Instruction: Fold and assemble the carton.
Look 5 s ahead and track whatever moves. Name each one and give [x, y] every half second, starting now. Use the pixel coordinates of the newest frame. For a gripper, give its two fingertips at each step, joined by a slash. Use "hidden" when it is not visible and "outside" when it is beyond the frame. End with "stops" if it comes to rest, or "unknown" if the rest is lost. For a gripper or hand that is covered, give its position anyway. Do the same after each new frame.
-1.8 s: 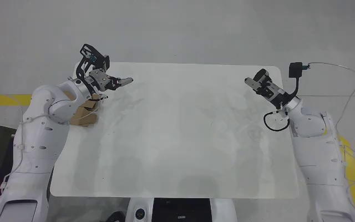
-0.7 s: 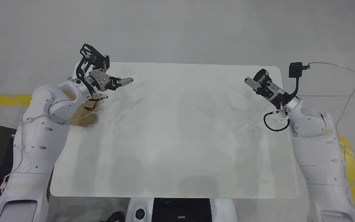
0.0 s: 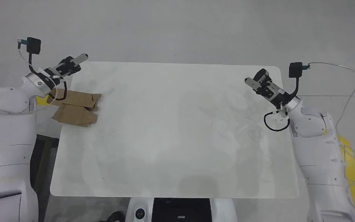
brown cardboard carton: [75, 107] [75, 107] [75, 107] [75, 107] [75, 107] [76, 106] [83, 95] [93, 77] [105, 66] [125, 81] [146, 96]
robot's left gripper: [77, 62]/[87, 55] [32, 68]/[38, 52] [11, 87]/[20, 67] [21, 99]/[32, 80] [42, 103]/[53, 85] [51, 103]/[59, 87] [51, 82]/[51, 82] [54, 54]/[54, 54] [81, 33]/[81, 33] [124, 45]/[124, 45] [154, 66]/[154, 66]

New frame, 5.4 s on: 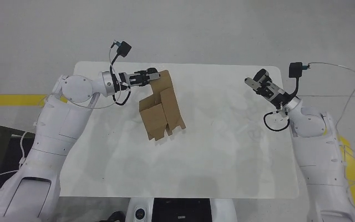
brown cardboard carton: [163, 109] [166, 114] [170, 119] [171, 119] [171, 118] [173, 121] [174, 121] [176, 113] [183, 99] [186, 93] [187, 89]
robot's left gripper: [161, 75]/[161, 75] [169, 84]/[170, 85] [176, 87]/[176, 87] [178, 86]/[178, 86] [178, 83]/[178, 83] [180, 87]/[180, 87] [181, 88]/[181, 88] [163, 67]/[166, 66] [155, 73]/[158, 71] [161, 92]/[162, 90] [164, 100]/[165, 101]
robot's right gripper: [245, 81]/[254, 72] [228, 96]/[231, 84] [203, 107]/[201, 92] [199, 105]/[192, 92] [195, 110]/[187, 97] [186, 115]/[180, 103] [179, 110]/[179, 110] [182, 104]/[182, 104] [192, 84]/[192, 84] [196, 82]/[196, 82] [200, 76]/[200, 76]

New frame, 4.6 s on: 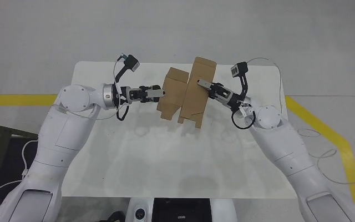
brown cardboard carton: [187, 93] [187, 88] [187, 84] [186, 84] [185, 85] [185, 85] [182, 87] [176, 95] [176, 114] [175, 121] [175, 124]
robot's left gripper: [162, 94]/[164, 93] [164, 101]/[166, 103] [171, 104]/[173, 104] [169, 101]/[171, 101] [162, 99]/[165, 96] [167, 97]/[169, 95] [167, 96]/[167, 96] [153, 100]/[153, 100] [155, 120]/[155, 120] [155, 125]/[155, 125] [155, 125]/[155, 125]
robot's right gripper: [197, 81]/[197, 81] [199, 75]/[199, 75] [199, 73]/[199, 73] [198, 73]/[197, 73] [196, 73]/[196, 74] [196, 74]/[196, 74] [199, 74]/[196, 76] [213, 94]/[206, 92] [215, 97]/[208, 98] [209, 106]/[203, 106] [208, 108]/[200, 110]

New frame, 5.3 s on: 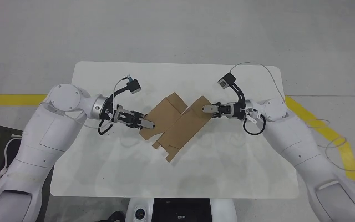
brown cardboard carton: [175, 125] [175, 126] [174, 123] [177, 116] [180, 106] [182, 90] [178, 87] [177, 90] [179, 92] [178, 93] [175, 92]
robot's left gripper: [155, 126]/[155, 126] [155, 127]/[155, 127] [154, 124]/[154, 124] [151, 119]/[151, 119] [146, 102]/[148, 94] [146, 93]/[149, 81] [145, 83]/[147, 68] [150, 88]/[152, 72] [149, 86]/[149, 68] [150, 84]/[148, 64] [151, 84]/[150, 65]
robot's right gripper: [204, 109]/[197, 111] [203, 112]/[194, 113] [194, 115]/[192, 115] [194, 113]/[194, 113] [198, 105]/[198, 105] [202, 89]/[201, 89] [192, 88]/[192, 88] [195, 91]/[195, 91] [196, 93]/[196, 93] [193, 94]/[193, 94] [190, 93]/[190, 93]

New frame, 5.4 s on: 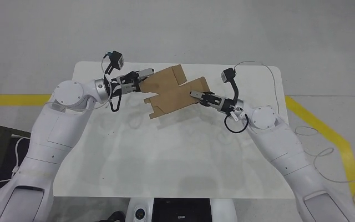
brown cardboard carton: [172, 92] [174, 92] [175, 91] [168, 90] [167, 104] [168, 112] stops
robot's left gripper: [152, 85]/[152, 70] [154, 84]/[156, 78] [155, 83]/[155, 83] [152, 82]/[152, 82] [156, 94]/[156, 94] [158, 103]/[158, 103] [160, 102]/[160, 102] [158, 100]/[158, 100] stops
robot's right gripper: [190, 93]/[190, 93] [191, 92]/[191, 92] [191, 91]/[191, 91] [199, 93]/[200, 96] [207, 100]/[201, 96] [195, 105]/[184, 104] [187, 108]/[177, 107] [185, 102]/[177, 104] [183, 100]/[178, 103] [184, 100]/[180, 102] [182, 104]/[179, 105]

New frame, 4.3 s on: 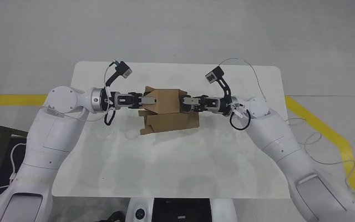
brown cardboard carton: [168, 110] [167, 110] [167, 110] [168, 110] [169, 110] [171, 110] [171, 109] [172, 107] [172, 105] [174, 104] [177, 103]
robot's left gripper: [157, 101]/[157, 101] [157, 102]/[157, 102] [157, 101]/[157, 101] [156, 101]/[156, 101] [157, 102]/[157, 102] [158, 103]/[158, 103] [155, 103]/[154, 101] [153, 101]/[148, 93] [158, 100]/[151, 92] [163, 103]/[157, 96] [163, 102]/[160, 99]
robot's right gripper: [184, 100]/[180, 103] [184, 101]/[181, 102] [178, 103]/[175, 105] [176, 101]/[172, 104] [173, 101]/[171, 103] [170, 103]/[170, 103] [171, 103]/[171, 103] [173, 100]/[173, 100] [170, 101]/[170, 101] [166, 102]/[166, 102] [166, 102]/[166, 102]

